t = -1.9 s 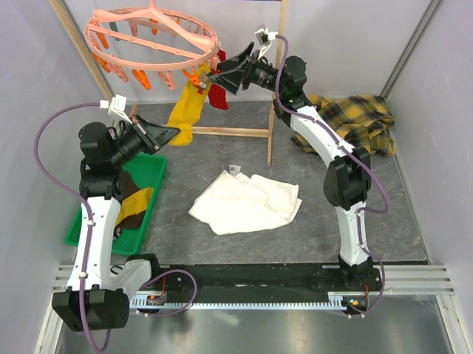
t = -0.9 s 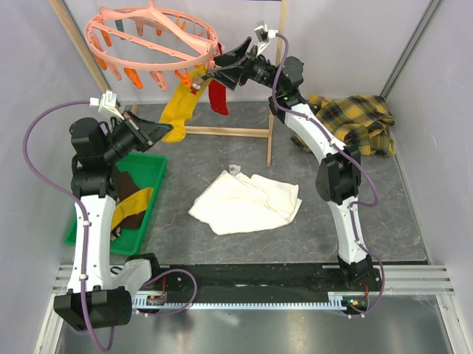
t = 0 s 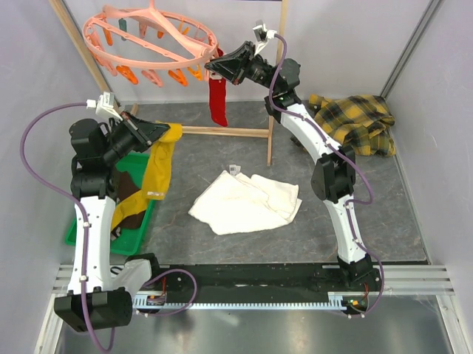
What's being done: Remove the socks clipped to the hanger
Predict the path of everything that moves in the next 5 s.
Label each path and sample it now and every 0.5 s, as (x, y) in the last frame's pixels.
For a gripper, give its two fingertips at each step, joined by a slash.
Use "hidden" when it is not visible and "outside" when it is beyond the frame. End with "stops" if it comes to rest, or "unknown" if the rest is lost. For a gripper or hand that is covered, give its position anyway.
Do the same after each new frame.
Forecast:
yellow sock: (160, 159) (126, 156) hidden (108, 206) stops
red sock: (217, 94) (211, 85) (216, 98) (212, 96) (216, 104) (209, 100) (205, 96) (208, 99) (209, 101) (199, 112) (194, 119)
red sock: (219, 75) (215, 73) (216, 77) (215, 81) (226, 98) (217, 92) (217, 87) (218, 88) (219, 88) (215, 88) (208, 90)
robot's left gripper: (167, 126)/(167, 126) (120, 160)/(120, 160) (108, 183)/(125, 161) (151, 147)/(171, 139) (187, 131)/(208, 136) (189, 116)/(211, 121) (208, 117)/(208, 117) (198, 120)/(213, 124) (204, 114)/(210, 116) (201, 126)/(201, 126) (195, 134)/(195, 134)
robot's right gripper: (207, 64)/(207, 64) (207, 67)/(208, 65) (199, 71)/(201, 69) (190, 68)/(193, 66) (180, 72)/(183, 70) (176, 71)/(179, 70) (176, 72)/(179, 70) (176, 73)/(180, 71) (177, 72)/(180, 71) (183, 84)/(199, 77) (206, 76)/(225, 68)

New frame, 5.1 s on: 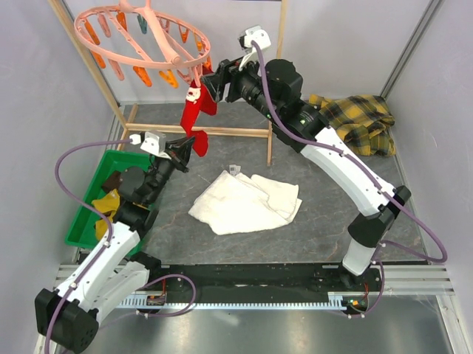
pink round clip hanger: (143, 43) (144, 43) (144, 42) (146, 42) (147, 43) (157, 44) stops
red sock: (193, 119) (194, 123) (194, 124) (186, 140) hidden (101, 192) (104, 192) stops
red sock: (207, 90) (210, 91) (213, 94) (214, 94) (215, 91) (216, 67) (207, 60) (192, 63) (203, 70) (224, 74) (216, 67)
robot's left gripper: (194, 136)/(194, 136) (194, 140)/(194, 140) (194, 141)/(194, 141) (190, 143)/(190, 143) (126, 163)/(126, 163) (104, 201)/(119, 184) (113, 168)/(132, 151) (154, 146)/(176, 140) (183, 133)/(205, 133) (197, 112)/(222, 114) (212, 102)/(236, 107)
robot's right gripper: (203, 77)/(221, 69) (191, 84)/(207, 77) (186, 77)/(199, 71) (193, 63)/(193, 63) (188, 72)/(196, 69) (193, 88)/(213, 82) (221, 127)/(242, 118) (238, 149)/(258, 140) (251, 145)/(273, 136) (254, 142)/(278, 133) (256, 139)/(280, 130)

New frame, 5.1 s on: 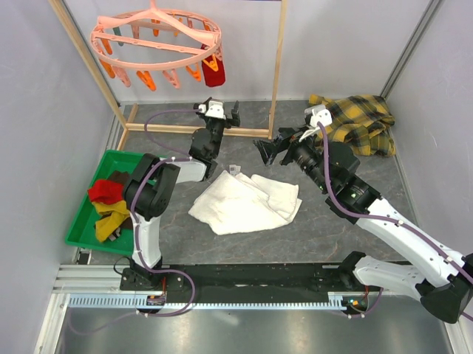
red sock: (214, 65) (200, 66) (206, 67) (215, 68) (210, 73) (205, 74) (205, 71) (214, 67) (220, 64) (207, 70) (216, 65)
robot's left gripper: (213, 98)/(237, 101) (209, 97)/(233, 99) (204, 83)/(229, 82) (215, 74)/(231, 74) (222, 96)/(222, 96) (213, 108)/(213, 108) (203, 94)/(223, 95) (206, 73)/(229, 74) (226, 69)/(226, 69) (222, 84)/(223, 84) (204, 76)/(225, 77)
robot's right gripper: (256, 138)/(280, 129) (255, 138)/(279, 128) (255, 138)/(280, 127) (256, 135)/(281, 124) (247, 135)/(272, 124) (248, 131)/(273, 121) (250, 132)/(275, 122) (249, 132)/(274, 121) (246, 130)/(271, 117) stops

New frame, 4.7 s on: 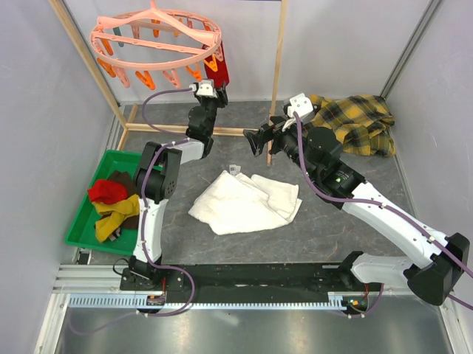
pink round clip hanger: (156, 44) (156, 44) (155, 44) (155, 44) (156, 44) (150, 42) (150, 43) (145, 43) stops
red sock: (216, 66) (217, 64) (217, 63) (205, 68) (216, 68) (222, 80) (221, 94) (218, 107) (215, 116) (204, 119) (194, 119)
robot's left gripper: (212, 81)/(225, 82) (199, 67)/(222, 67) (213, 69)/(213, 69) (193, 84)/(206, 86) (203, 64)/(214, 71) (225, 90)/(225, 90) (223, 101)/(223, 101) (220, 115)/(220, 115) (215, 124)/(215, 124) (202, 123)/(202, 123) (193, 120)/(193, 120)
robot's right gripper: (246, 130)/(271, 117) (245, 130)/(270, 117) (243, 130)/(267, 117) (243, 129)/(267, 116) (239, 131)/(264, 118) (239, 131)/(264, 118) (240, 113)/(266, 101) (238, 90)/(266, 77) (231, 71)/(255, 61) (216, 83)/(232, 68) (207, 84)/(220, 71)

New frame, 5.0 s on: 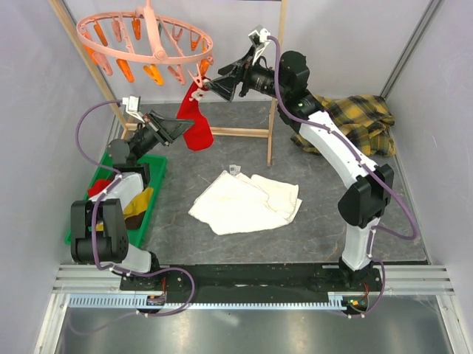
red sock: (194, 119) (191, 118) (191, 119) (191, 119) (192, 119) (192, 118) (191, 117) (189, 116) (186, 115) (183, 115) (182, 117)
robot's left gripper: (193, 120)/(193, 120) (189, 120)/(189, 120) (190, 121)/(190, 121) (191, 123)/(191, 123) (191, 122)/(191, 122) (191, 121)/(191, 121) (191, 121)/(191, 121) (188, 120)/(188, 120) (184, 119)/(184, 119) (182, 118)/(182, 118) (180, 118)/(180, 118)
robot's right gripper: (207, 84)/(220, 71) (207, 77)/(217, 67) (203, 80)/(211, 68) (203, 84)/(209, 74) (204, 92)/(209, 83) (205, 90)/(212, 78) (203, 76)/(208, 58) (204, 76)/(208, 60) (205, 70)/(208, 58) (193, 74)/(198, 61) (185, 76)/(190, 59)

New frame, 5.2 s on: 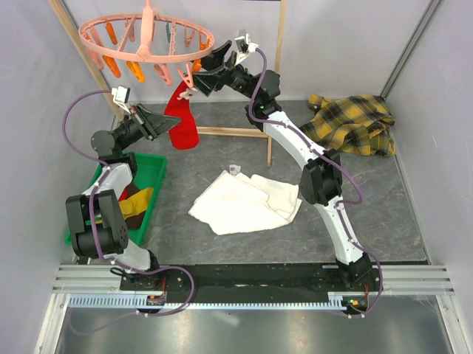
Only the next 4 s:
pink round clip hanger: (146, 42) (148, 42) (149, 43) (153, 43) (162, 44) stops
red sock: (182, 117) (180, 121) (179, 125) (172, 130) (144, 148) (127, 187) (136, 185) (137, 184) hidden
robot's left gripper: (180, 118)/(180, 118) (180, 118)/(180, 118) (180, 117)/(180, 117) (174, 116)/(174, 116) (130, 142)/(130, 142) (107, 180)/(120, 157) (148, 143)/(165, 134) (195, 159)/(209, 166) (194, 161)/(207, 174)
robot's right gripper: (183, 76)/(189, 59) (185, 71)/(191, 54) (190, 58)/(192, 55) (187, 73)/(195, 61) (210, 97)/(217, 90) (228, 126)/(244, 122) (267, 142)/(290, 143) (286, 155)/(311, 157) (288, 153)/(313, 153)

